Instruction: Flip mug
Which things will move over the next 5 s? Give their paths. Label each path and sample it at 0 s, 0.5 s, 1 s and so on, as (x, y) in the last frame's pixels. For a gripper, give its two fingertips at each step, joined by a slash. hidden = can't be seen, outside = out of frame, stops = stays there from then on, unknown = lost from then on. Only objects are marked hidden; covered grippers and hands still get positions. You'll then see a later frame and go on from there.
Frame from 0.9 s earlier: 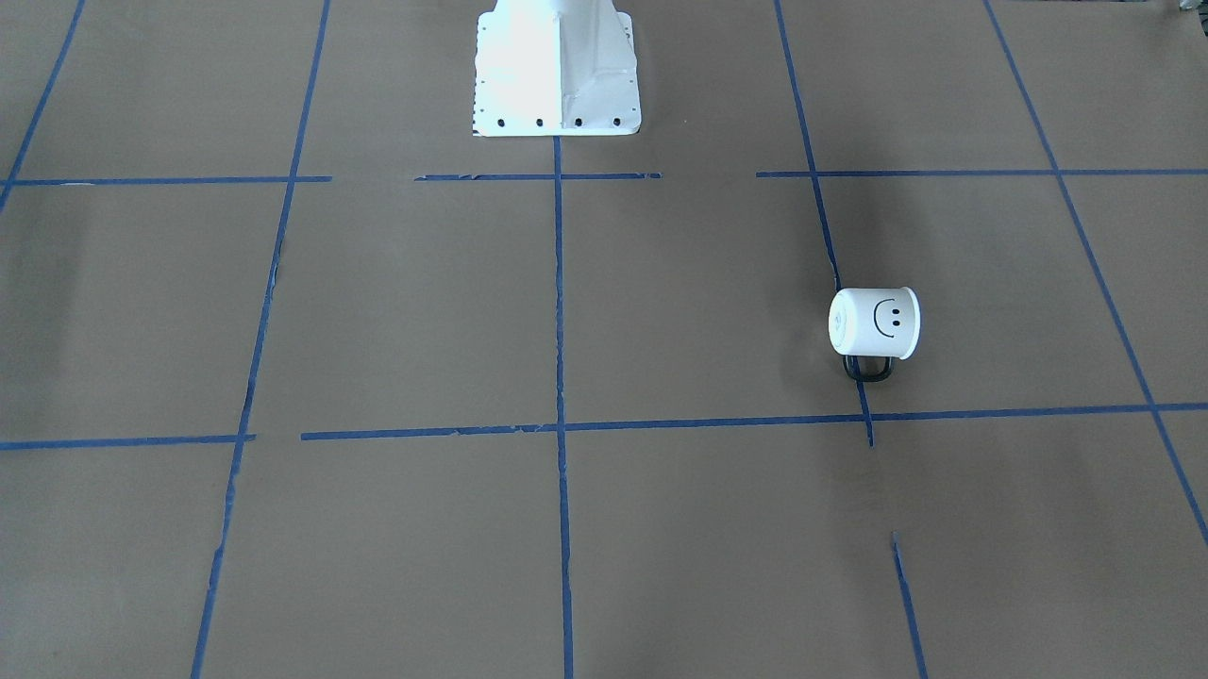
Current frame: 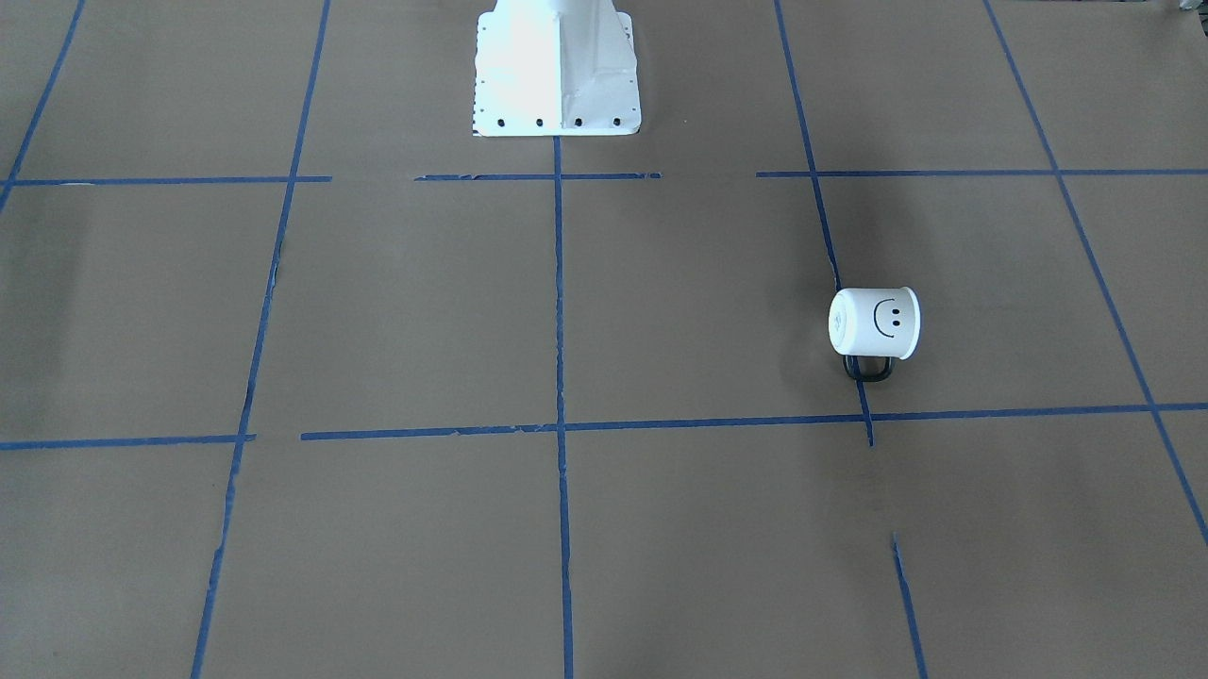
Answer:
white smiley mug: (874, 326) (874, 326) (874, 326) (874, 326) (874, 326) (874, 326) (874, 326) (874, 326) (868, 326) (847, 326) (820, 328)
robot's left gripper: outside outside/(1203, 273) (1164, 297)/(1103, 277) (1096, 288)/(1051, 262) (1036, 303)/(1003, 281) (942, 309)/(920, 282) (926, 318)/(905, 293) (907, 325)/(890, 307) (884, 324)/(872, 311) (855, 314)/(851, 309) (815, 313)/(813, 312)

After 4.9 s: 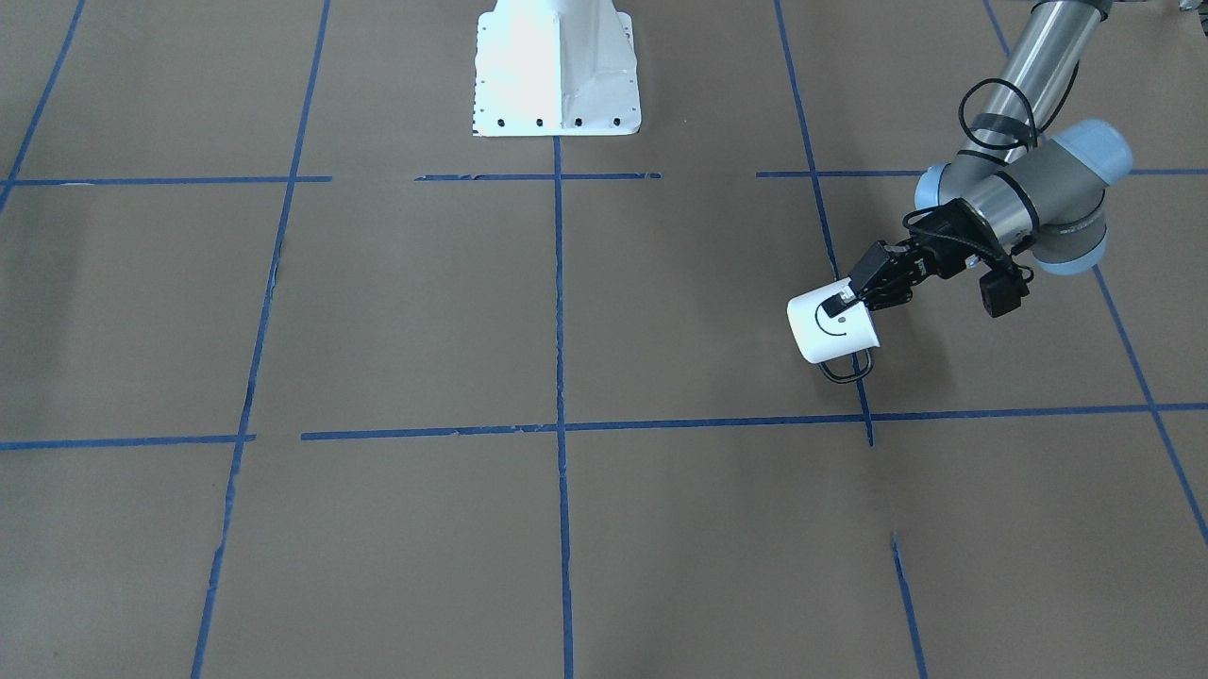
white smiley mug: (832, 326) (787, 333) (733, 331) (672, 322) (610, 314) (593, 310) stops
robot's left gripper: (825, 313)/(824, 311) (783, 321)/(781, 320) (696, 339)/(693, 340) (590, 333)/(586, 335) (566, 327)/(562, 329) (576, 301)/(530, 320) (678, 278)/(610, 294) (962, 294)/(881, 296) outside outside outside

